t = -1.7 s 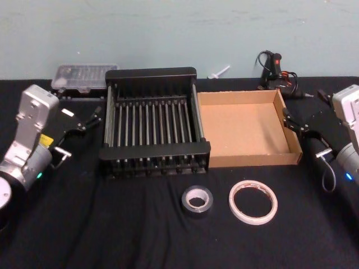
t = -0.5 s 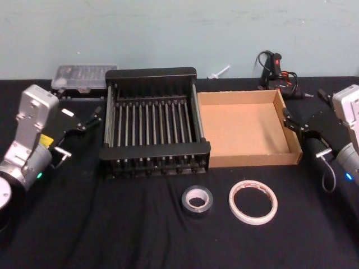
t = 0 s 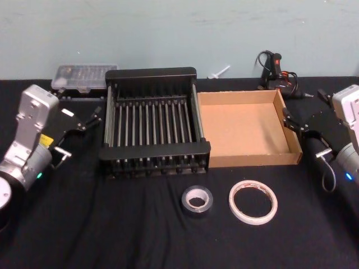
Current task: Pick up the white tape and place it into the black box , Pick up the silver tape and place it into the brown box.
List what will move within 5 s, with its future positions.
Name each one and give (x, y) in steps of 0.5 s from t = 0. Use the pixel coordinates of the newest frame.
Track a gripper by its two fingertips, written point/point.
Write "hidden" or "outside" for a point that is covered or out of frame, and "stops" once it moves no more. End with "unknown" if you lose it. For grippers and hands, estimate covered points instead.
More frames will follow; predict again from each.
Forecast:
robot's right gripper: (285, 108)/(318, 92) (284, 109)/(316, 93) (279, 119)/(312, 103) (272, 137)/(304, 121) (261, 169)/(290, 152) (257, 187)/(286, 171) (256, 194)/(284, 178) (255, 197)/(283, 181) (254, 200)/(282, 183) stops

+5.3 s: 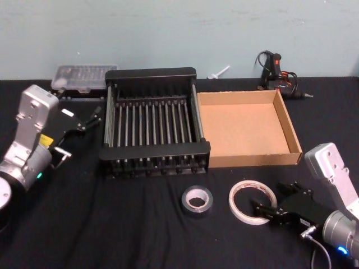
white tape roll: (252, 202) (252, 202) (254, 209) (255, 203) (261, 184) (264, 150) (264, 114) (227, 94) (188, 85) (167, 96) (161, 101)
robot's right gripper: (254, 200)/(280, 185) (260, 196)/(273, 188) (267, 194)/(270, 192) (267, 191)/(270, 189) (273, 170)/(276, 168) (287, 134)/(290, 132) (280, 99)/(283, 97) (243, 77)/(246, 75) (202, 67)/(205, 64) (177, 79)/(180, 76) (174, 84)/(177, 82)

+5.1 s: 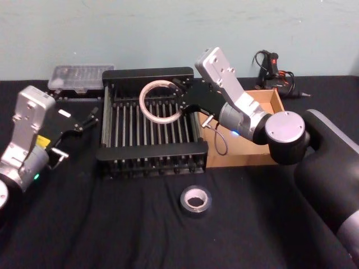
white tape roll: (161, 102) (164, 111) (167, 120) (168, 124) stops
robot's right gripper: (174, 84)/(177, 82) (171, 86)/(179, 79) (165, 92)/(184, 73) (163, 94)/(186, 71) (178, 88)/(203, 65) (206, 106)/(232, 84) (218, 146)/(243, 125) (215, 181)/(238, 159) (207, 189)/(230, 166) (197, 193)/(219, 169) (194, 195)/(215, 171)

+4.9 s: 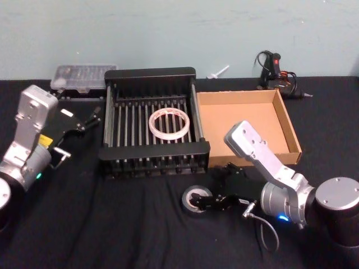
silver tape roll: (196, 201) (196, 201) (196, 201) (198, 198) (199, 197) (199, 195) (209, 175) (232, 131) (245, 97) (243, 90) (240, 101)
robot's right gripper: (194, 195)/(216, 170) (193, 197)/(215, 173) (194, 196)/(214, 173) (199, 190)/(209, 178) (204, 186)/(207, 182) (202, 184)/(206, 180) (209, 166)/(213, 161) (239, 119)/(244, 115) (256, 81)/(261, 78) (247, 80)/(252, 78) (242, 91)/(247, 89)

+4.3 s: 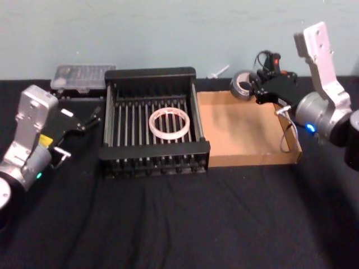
silver tape roll: (245, 86) (241, 96) (238, 107) (235, 115) stops
robot's right gripper: (252, 76)/(257, 74) (242, 89)/(247, 87) (242, 91)/(247, 89) (235, 93)/(252, 86) (230, 95)/(257, 84) (230, 94)/(258, 83) (239, 87)/(269, 75) (249, 96)/(282, 83) (249, 107)/(282, 94) stops

